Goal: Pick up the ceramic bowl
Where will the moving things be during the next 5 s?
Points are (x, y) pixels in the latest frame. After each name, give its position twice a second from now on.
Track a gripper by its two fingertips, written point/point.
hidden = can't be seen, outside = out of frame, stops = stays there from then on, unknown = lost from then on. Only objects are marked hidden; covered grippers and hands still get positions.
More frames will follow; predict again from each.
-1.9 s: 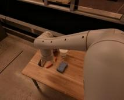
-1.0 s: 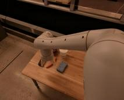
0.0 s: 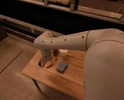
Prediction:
white paper cup: (64, 53) (64, 53) (64, 53) (64, 53) (64, 53) hidden hidden (59, 54) (60, 54) (60, 55) (61, 55)
robot's right gripper: (43, 66)/(55, 64) (43, 66)/(55, 64) (44, 63)/(55, 64) (47, 59)/(57, 63) (52, 54)/(62, 54) (50, 50)/(60, 50) (48, 50)/(58, 50) (49, 48)/(59, 49) (52, 49)/(62, 49) (52, 51)/(62, 52) (51, 52)/(62, 54)

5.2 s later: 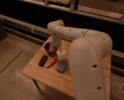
dark purple ceramic bowl: (51, 48) (51, 48) (51, 48) (51, 48) (51, 48) (51, 48) (51, 48) (51, 48) (49, 50) (49, 48) (49, 45)
robot's right gripper: (51, 52)/(62, 53) (52, 48)/(63, 50) (52, 46)/(62, 47) (52, 47)/(63, 48) (54, 48)/(64, 49) (52, 49)/(62, 50) (51, 51)/(60, 52) (54, 52)/(58, 53) (56, 51)/(56, 51) (56, 47)/(56, 47) (55, 44)/(56, 44)

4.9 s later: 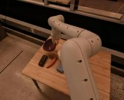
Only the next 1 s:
dark purple ceramic bowl: (49, 45) (48, 43) (48, 43)

